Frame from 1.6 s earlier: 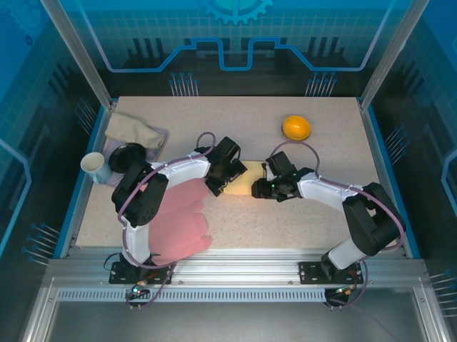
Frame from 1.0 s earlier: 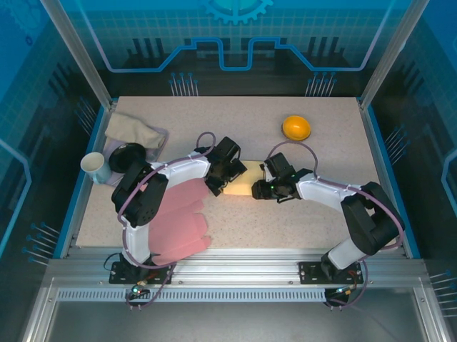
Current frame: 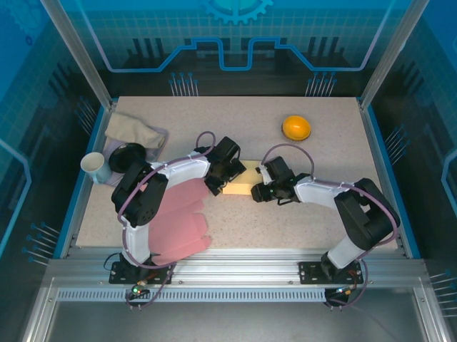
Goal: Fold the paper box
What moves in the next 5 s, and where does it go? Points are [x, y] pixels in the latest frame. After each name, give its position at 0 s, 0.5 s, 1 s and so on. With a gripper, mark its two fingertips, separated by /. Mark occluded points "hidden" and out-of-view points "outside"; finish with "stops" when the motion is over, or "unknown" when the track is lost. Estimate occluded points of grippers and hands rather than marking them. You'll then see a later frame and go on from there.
robot's left gripper: [221, 189]/[239, 174] [219, 189]/[237, 173] [219, 188]/[237, 173] [219, 188]/[237, 173] [223, 191]/[242, 177] [217, 182]/[240, 173] [229, 151]/[247, 150] [239, 156]/[255, 156] [235, 158]/[253, 158] [229, 159]/[246, 158] [236, 161]/[254, 161]
robot's right gripper: [255, 194]/[264, 191] [258, 191]/[267, 189] [262, 189]/[266, 190] [262, 190]/[264, 191] [260, 185]/[263, 185] [269, 178]/[272, 180] [267, 178]/[267, 178] [263, 176]/[263, 176] [262, 173]/[262, 173] [262, 174]/[262, 174] [258, 173]/[258, 173]

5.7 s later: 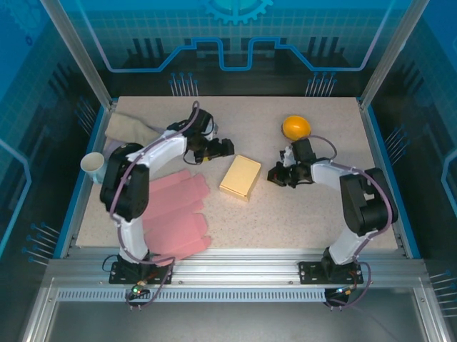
yellow paper box: [241, 177] [241, 177] [240, 176] [237, 173] [243, 174] [243, 175] [238, 175] [241, 175] [248, 174] [252, 174] [262, 171]
robot's left gripper: [212, 159]/[231, 155] [217, 183]/[236, 179] [223, 189]/[243, 185] [220, 190]/[240, 184] [221, 190]/[242, 185] [222, 190]/[242, 185] [226, 196]/[246, 188] [223, 181]/[243, 174] [223, 187]/[243, 180] [233, 189]/[250, 179] [238, 181]/[252, 174]
robot's right gripper: [267, 179]/[267, 179] [258, 207]/[258, 207] [247, 204]/[247, 204] [243, 198]/[243, 198] [258, 191]/[258, 191] [267, 186]/[267, 186] [252, 187]/[252, 187] [257, 189]/[259, 190] [264, 145]/[275, 143] [260, 159]/[270, 157] [267, 161]/[273, 160]

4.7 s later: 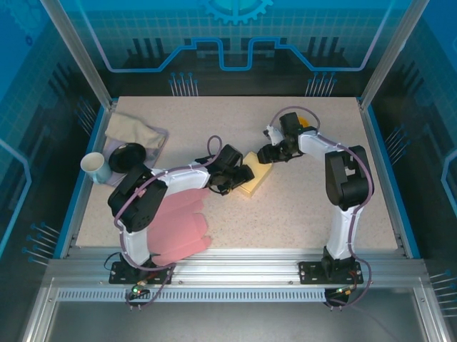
yellow paper box: [252, 174] [271, 169] [296, 167] [305, 166] stops
pink paper box blank: [170, 215] [170, 215] [170, 215] [170, 215] [170, 215] [170, 215] [207, 182] [222, 176] [231, 180] [237, 176] [244, 172]
robot's left gripper: [232, 188]/[249, 179] [247, 173]/[261, 167] [276, 168]/[290, 164] [271, 165]/[286, 161] [154, 201]/[169, 189] [151, 209]/[165, 196] [154, 201]/[168, 189] [177, 186]/[191, 176] [192, 186]/[205, 181] [209, 166]/[210, 166] [213, 168]/[213, 168]
robot's right gripper: [259, 160]/[268, 159] [283, 163]/[289, 165] [314, 162]/[320, 165] [322, 149]/[330, 153] [226, 170]/[235, 168] [202, 192]/[209, 190] [226, 167]/[226, 167] [264, 167]/[264, 167] [264, 159]/[264, 159] [263, 137]/[274, 127] [258, 136]/[258, 120]

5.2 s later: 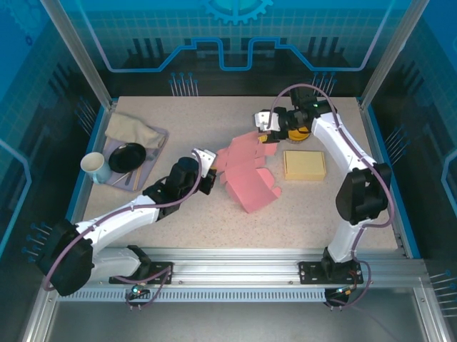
pink paper box blank: [247, 170] [247, 171] [247, 172] [244, 172] [245, 175] [244, 181] [243, 186] [240, 186] [243, 190] [247, 181] [246, 178]
robot's left gripper: [213, 168]/[213, 168] [213, 169]/[213, 169] [213, 169]/[213, 169] [206, 167]/[211, 169] [194, 136]/[207, 140] [219, 145]/[227, 155] [233, 153]/[240, 165] [240, 157]/[244, 164] [241, 158]/[242, 159] [204, 159]/[220, 168] [195, 178]/[210, 181]
robot's right gripper: [259, 138]/[258, 123] [259, 140]/[257, 130] [257, 140]/[255, 132] [255, 139]/[255, 139] [262, 138]/[262, 138] [263, 148]/[263, 148] [264, 151]/[264, 151] [263, 152]/[263, 152] [264, 155]/[264, 155] [268, 147]/[268, 147] [266, 148]/[266, 148]

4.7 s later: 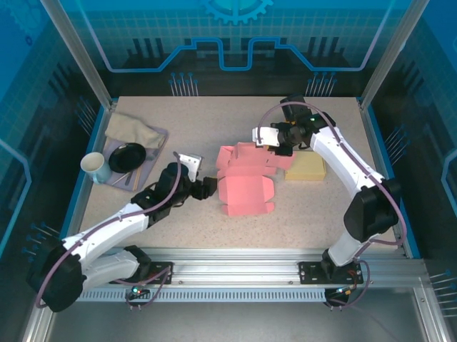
pink paper box blank: [248, 177] [245, 179] [243, 182] [238, 180] [240, 176] [244, 179] [249, 187] [249, 189] [250, 190] stops
robot's left gripper: [198, 173]/[215, 179] [190, 172]/[206, 174] [210, 180]/[223, 185] [217, 177]/[219, 178] [195, 165]/[211, 172] [197, 165]/[214, 169] [195, 164]/[212, 168] [205, 152]/[221, 157] [194, 165]/[210, 169] [192, 177]/[207, 180] [196, 183]/[209, 187]
robot's right gripper: [268, 146]/[268, 146] [264, 150]/[264, 150] [261, 152]/[261, 152] [262, 152]/[262, 152] [266, 149]/[266, 149] [259, 150]/[259, 150] [257, 154]/[257, 154] [252, 153]/[252, 153] [252, 154]/[252, 154] [254, 158]/[254, 158] [255, 159]/[255, 159]

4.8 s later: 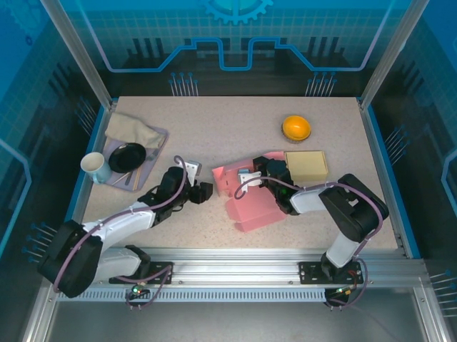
pink paper box blank: [253, 190] [254, 192] [255, 194] [250, 181] [242, 165] [237, 151] [241, 157] [242, 163] [237, 171] [234, 174] [239, 175]
robot's left gripper: [196, 182]/[210, 185] [201, 180]/[215, 186] [215, 184]/[225, 190] [200, 172]/[213, 176] [175, 166]/[189, 166] [184, 158]/[197, 159] [186, 148]/[200, 149] [197, 160]/[212, 163] [207, 159]/[221, 165] [214, 161]/[217, 163] [218, 161]/[219, 161]
robot's right gripper: [255, 159]/[255, 159] [255, 161]/[255, 161] [256, 164]/[256, 164] [250, 141]/[250, 141] [241, 145]/[241, 145] [247, 148]/[247, 148] [256, 133]/[256, 133] [266, 138]/[266, 138] [265, 153]/[265, 153] [261, 156]/[261, 156] [270, 151]/[270, 151]

